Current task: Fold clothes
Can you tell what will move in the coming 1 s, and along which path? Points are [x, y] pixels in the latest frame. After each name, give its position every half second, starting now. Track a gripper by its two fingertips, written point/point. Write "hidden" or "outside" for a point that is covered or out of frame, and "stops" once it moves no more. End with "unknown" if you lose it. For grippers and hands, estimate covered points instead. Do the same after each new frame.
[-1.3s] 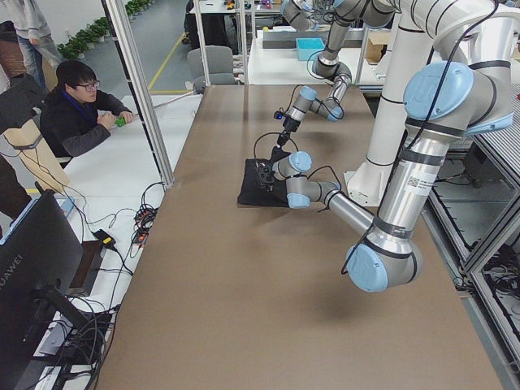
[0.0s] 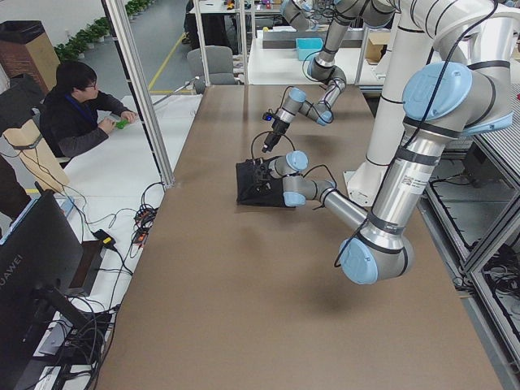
left gripper: [258, 191]/[268, 188] [237, 200]/[246, 199] [215, 221]/[224, 221]
right gripper: [263, 152]/[269, 151] [261, 147]/[265, 146] [256, 120]/[260, 117]

